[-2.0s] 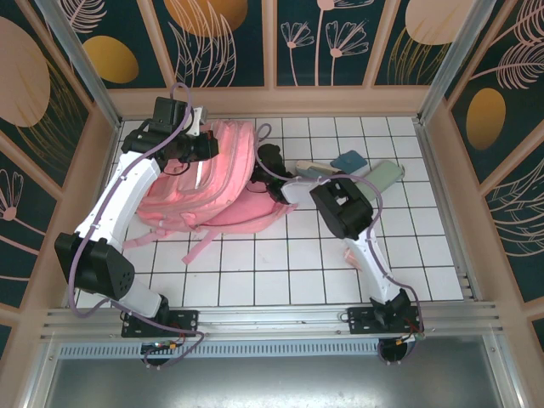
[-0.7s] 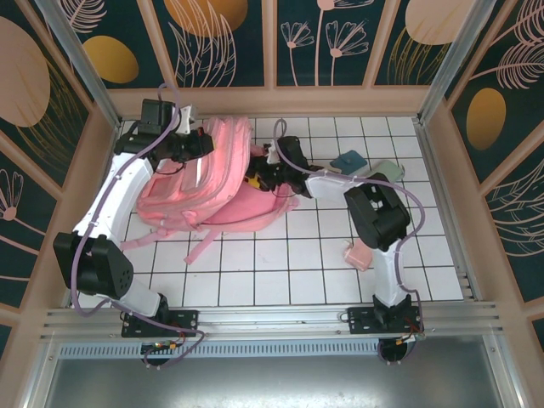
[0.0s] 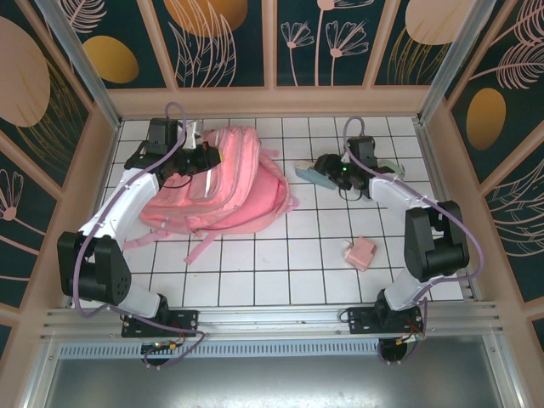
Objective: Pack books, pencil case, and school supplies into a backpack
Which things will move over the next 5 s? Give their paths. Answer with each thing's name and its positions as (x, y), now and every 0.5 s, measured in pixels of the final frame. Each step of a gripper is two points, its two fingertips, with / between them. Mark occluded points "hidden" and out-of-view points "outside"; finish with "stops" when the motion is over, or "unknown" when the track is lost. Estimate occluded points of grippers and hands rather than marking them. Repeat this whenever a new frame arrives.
green pencil case: (378, 180) (378, 180) hidden hidden (360, 151) (315, 157) (275, 161) hidden hidden hidden hidden
robot's left gripper: (221, 156)/(221, 156) (221, 156)/(221, 156) (221, 157)/(221, 157) (221, 158)/(222, 158) (222, 156)/(222, 156) (223, 147)/(223, 147) (220, 141)/(220, 141) (217, 139)/(217, 139) (218, 140)/(218, 140) stops
robot's right gripper: (318, 166)/(330, 173) (355, 170)/(378, 186) (359, 179)/(381, 195) (363, 180)/(381, 193) (361, 176)/(379, 187) (299, 177)/(319, 183) (245, 190)/(265, 194) (220, 183)/(243, 188) (226, 187)/(252, 191) (279, 183)/(306, 191) (336, 211)/(363, 227)

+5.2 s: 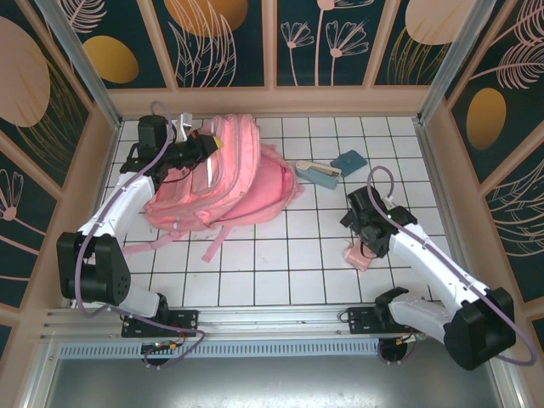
pink pencil sharpener: (360, 253) (360, 253) (359, 253) (329, 227) (284, 198) (252, 197) (242, 204) (240, 205) (237, 205) (233, 205) (230, 207)
robot's right gripper: (352, 223)/(378, 241) (357, 238)/(378, 257) (354, 240)/(374, 255) (341, 218)/(357, 229) (275, 177)/(292, 184) (244, 190)/(260, 194) (228, 193)/(253, 196) (249, 182)/(271, 187) (253, 199)/(261, 200) (240, 199)/(251, 200) (281, 180)/(296, 182)

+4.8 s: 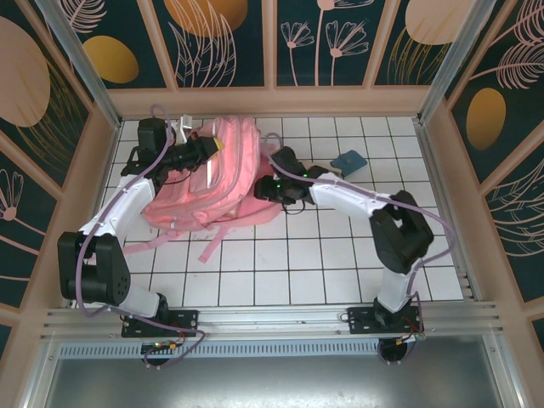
blue and cream stapler: (318, 173) (315, 177) (313, 180) (310, 183) (309, 188) (313, 183) (299, 169) (279, 165) (254, 173) stops
robot's right gripper: (259, 192)/(273, 193) (317, 164)/(332, 169) (321, 159)/(336, 163) (313, 171)/(328, 176) (312, 189)/(326, 192) (318, 191)/(321, 192) (322, 185)/(324, 186) (274, 170)/(276, 171) (259, 180)/(261, 180) (253, 178)/(266, 180) (310, 163)/(327, 170)

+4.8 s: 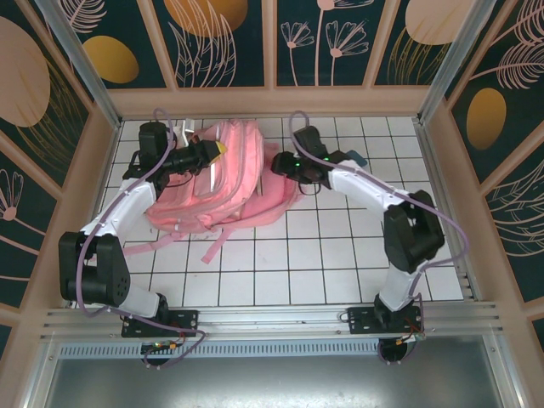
pink backpack: (219, 179) (219, 179) (219, 179) (219, 179) (219, 179) (219, 179) (219, 179) (220, 180) (227, 182) (251, 184) (275, 187)
dark blue wallet: (348, 163) hidden hidden hidden (334, 163) (298, 168) (273, 187) (274, 190) (280, 190) (306, 195) (332, 199)
robot's left gripper: (225, 148)/(225, 148) (226, 149)/(226, 149) (226, 149)/(226, 149) (227, 148)/(227, 148) (229, 149)/(229, 149) (227, 148)/(227, 148) (227, 149)/(227, 149) (227, 150)/(227, 150) (240, 153)/(240, 153) (285, 166)/(285, 166) (309, 160)/(309, 160)
robot's right gripper: (276, 166)/(292, 170) (332, 159)/(355, 171) (333, 157)/(355, 170) (341, 161)/(352, 168) (339, 171)/(346, 174) (294, 170)/(302, 172) (267, 192)/(286, 193) (274, 173)/(300, 176) (294, 184)/(305, 187) (327, 193)/(329, 194) (349, 197)/(351, 198)

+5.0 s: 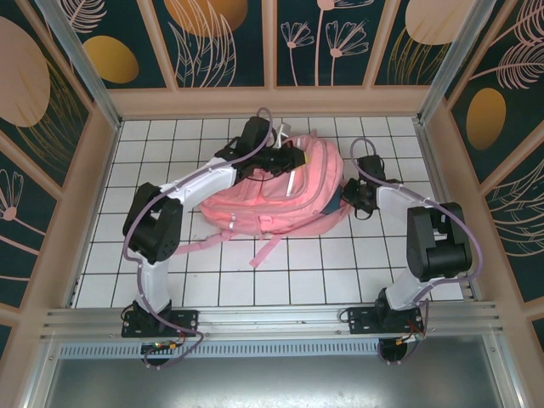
pink backpack: (275, 187) (279, 184) (279, 181) (279, 181) (280, 181) (282, 178) (286, 172) (289, 169) (292, 164) stops
dark blue wallet: (332, 199) (338, 186) hidden hidden hidden hidden hidden hidden hidden hidden hidden
robot's left gripper: (309, 160)/(309, 160) (310, 150)/(319, 144) (267, 166)/(280, 159) (242, 213)/(252, 203) (253, 231)/(261, 221) (262, 229)/(268, 222) (269, 214)/(270, 214) (274, 207)/(274, 207) (278, 200)/(278, 200) stops
robot's right gripper: (349, 197)/(351, 198) (348, 180)/(362, 187) (350, 183)/(368, 193) (316, 199)/(333, 203) (302, 209)/(319, 211) (299, 212)/(317, 213) (293, 215)/(309, 215) (284, 221)/(297, 220) (291, 217)/(301, 217) (288, 211)/(296, 210) (287, 208)/(295, 208)

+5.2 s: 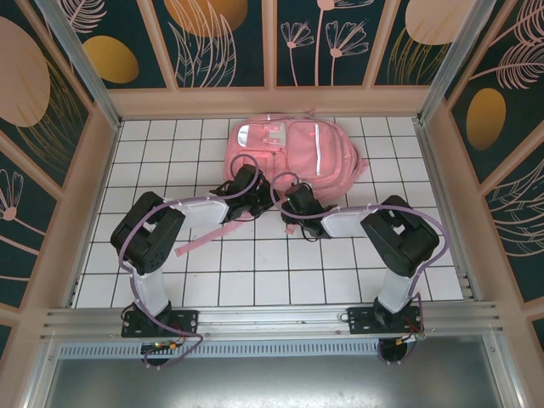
pink backpack: (292, 161) (292, 161) (283, 163) (273, 164) (264, 164) (258, 163) (257, 163) (248, 164) (235, 169) stops
robot's left gripper: (279, 197)/(279, 197) (279, 196)/(279, 196) (271, 193)/(271, 193) (248, 191)/(248, 191) (213, 187)/(219, 179) (248, 219)/(254, 212) (258, 210)/(258, 209) (230, 204)/(230, 204) (191, 196)/(192, 194) (212, 225)/(218, 215) (233, 217)/(236, 212)
robot's right gripper: (287, 208)/(295, 207) (291, 205)/(291, 205) (303, 207)/(304, 208) (314, 214)/(314, 215) (276, 219)/(277, 219) (271, 220)/(271, 220) (271, 220)/(271, 220) (287, 214)/(288, 214) (251, 219)/(251, 218) (246, 222)/(246, 222) (245, 223)/(246, 222)

